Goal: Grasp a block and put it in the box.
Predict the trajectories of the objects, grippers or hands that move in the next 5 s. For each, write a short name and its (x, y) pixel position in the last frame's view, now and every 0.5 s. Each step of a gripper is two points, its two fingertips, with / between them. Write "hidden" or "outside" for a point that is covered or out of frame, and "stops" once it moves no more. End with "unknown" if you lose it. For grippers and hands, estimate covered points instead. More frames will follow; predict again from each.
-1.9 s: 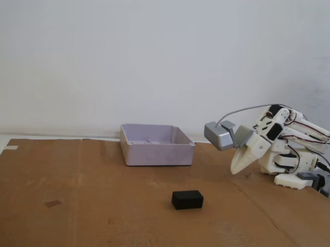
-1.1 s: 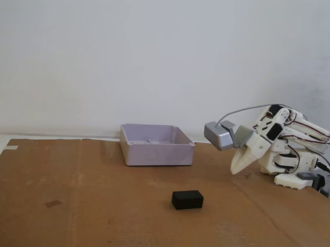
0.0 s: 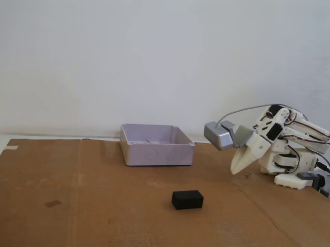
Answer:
gripper: (232, 172)/(232, 172) (232, 172)/(232, 172) (231, 171)/(231, 171) (234, 165)/(234, 165) (222, 154)/(222, 154) (212, 157)/(212, 157) (205, 156)/(205, 156) (207, 161)/(207, 161) (204, 173)/(204, 173) (190, 177)/(190, 176) (188, 177)/(188, 177)

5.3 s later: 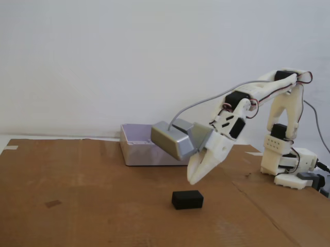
gripper: (188, 182)/(188, 182) (188, 182)/(187, 181) (184, 181)/(172, 172) (189, 192)/(176, 183) (189, 195)/(177, 186) (189, 194)/(169, 178) (190, 195)/(169, 179) (194, 201)/(172, 187) (196, 208)/(174, 197) (197, 211)/(175, 199) (196, 213)/(174, 201)

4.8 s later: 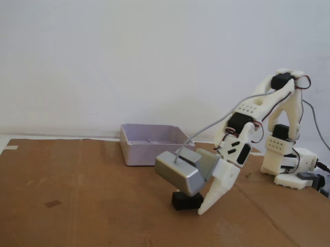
black block: (188, 200) (187, 200) (187, 200) (186, 200) (186, 200) (186, 200) (176, 189) (164, 164) (152, 133) (148, 115) (154, 121)
gripper: (197, 213)/(174, 201) (193, 211)/(170, 198) (192, 210)/(169, 197) (189, 209)/(176, 202) (189, 209)/(179, 204) (188, 209)/(179, 203) (181, 200)/(172, 192) (164, 170)/(156, 161) (150, 136)/(143, 126) (144, 118)/(140, 108) (154, 126)/(150, 118)

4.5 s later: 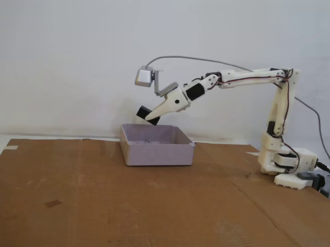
black block: (148, 115) (154, 121) (160, 127) (162, 134) (162, 139) (162, 139) (162, 138) (161, 145) stops
gripper: (144, 118)/(140, 108) (154, 126)/(150, 118) (157, 132)/(152, 124) (158, 139)/(153, 131) (159, 143)/(153, 136) (157, 142)/(152, 134) (157, 141)/(152, 134) (157, 140)/(151, 130) (157, 140)/(151, 131) (154, 130)/(149, 119) (153, 109)/(149, 97)

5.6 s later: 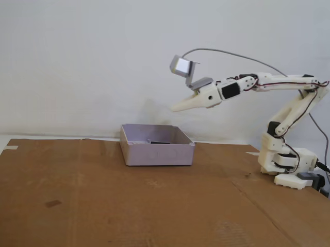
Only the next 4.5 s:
gripper: (171, 107)/(169, 101) (189, 110)/(189, 107) (201, 122)/(200, 118) (205, 124)/(205, 120) (211, 147)/(210, 143) (220, 164)/(218, 161) (228, 172)/(225, 169) (232, 174)/(229, 172) (233, 174)/(233, 174) (233, 174)/(233, 174)

